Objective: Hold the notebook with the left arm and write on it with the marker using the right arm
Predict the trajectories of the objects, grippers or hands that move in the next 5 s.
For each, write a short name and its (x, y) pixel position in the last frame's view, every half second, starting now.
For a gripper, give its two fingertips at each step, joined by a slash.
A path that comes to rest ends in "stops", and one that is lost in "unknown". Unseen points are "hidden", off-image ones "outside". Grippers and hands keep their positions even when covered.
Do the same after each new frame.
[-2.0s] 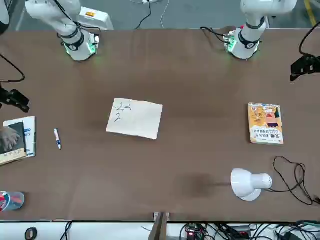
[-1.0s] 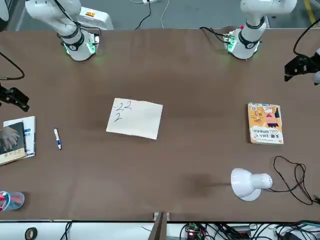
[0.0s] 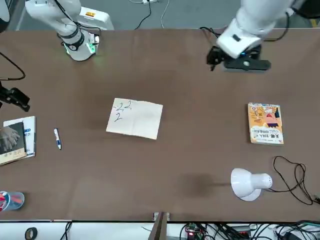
left gripper: (27, 112)/(29, 107) (27, 112)/(30, 107) (28, 112)/(30, 107) (29, 112)/(31, 107) (31, 112)/(33, 107) (31, 112)/(33, 107) (31, 112)/(33, 107) (31, 112)/(33, 107) (33, 112)/(35, 108) stops
right gripper: (211, 71)/(213, 69) (183, 75)/(185, 74) (162, 83)/(164, 82) (152, 96)/(154, 96) (149, 108)/(151, 107) (148, 115)/(150, 114) (146, 118)/(148, 117) (145, 120)/(147, 120) (144, 123)/(146, 122) (143, 125)/(145, 125) (145, 130)/(146, 130)

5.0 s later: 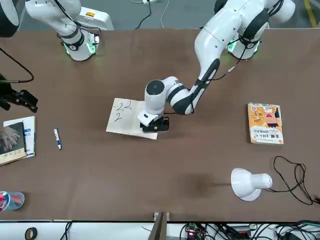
left gripper: (35, 113)/(37, 108) (35, 113)/(37, 108) (35, 113)/(37, 108) (35, 113)/(37, 108) (35, 113)/(38, 108) (37, 113)/(39, 108) (41, 113)/(42, 109) (39, 119)/(40, 115) (42, 126)/(43, 124) (49, 132)/(52, 131) (51, 133)/(55, 131)

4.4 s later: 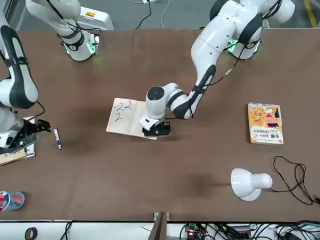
left gripper: (49, 132)/(51, 131) (50, 133)/(55, 131) (52, 134)/(58, 132) (54, 134)/(62, 132) (54, 135)/(63, 132) (54, 136)/(63, 132) (54, 136)/(63, 133) (54, 136)/(63, 133) (54, 137)/(62, 134) (53, 137)/(59, 135) (53, 137)/(57, 136)

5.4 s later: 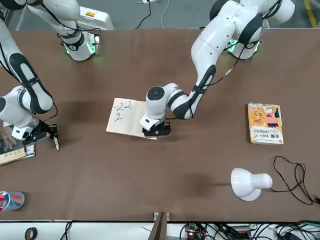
blue and white marker: (55, 140) (62, 138) (76, 135) (87, 132) (94, 129) (101, 127) (108, 121) (114, 118) (119, 110) (121, 107) (123, 105)
left gripper: (54, 137)/(58, 136) (59, 135)/(64, 134) (76, 132)/(79, 130) (86, 131)/(90, 128) (94, 128)/(97, 126) (101, 125)/(103, 124) (109, 121)/(111, 119) (114, 118)/(117, 116) (120, 110)/(122, 108) (122, 106)/(123, 104) (123, 104)/(125, 102)

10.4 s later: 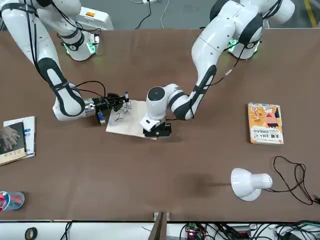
blue and white marker: (127, 101) (127, 101) (127, 101) (127, 102) (127, 104) (127, 105) (127, 106) (126, 108) (125, 109) (122, 109) (121, 110)
left gripper: (127, 101)/(129, 99) (127, 101)/(129, 99) (127, 101)/(129, 99) (127, 102)/(129, 100) (127, 104)/(129, 102) (127, 105)/(129, 103) (127, 106)/(129, 104) (127, 107)/(128, 105) (126, 108)/(127, 106) (123, 109)/(125, 107) (122, 110)/(123, 108)

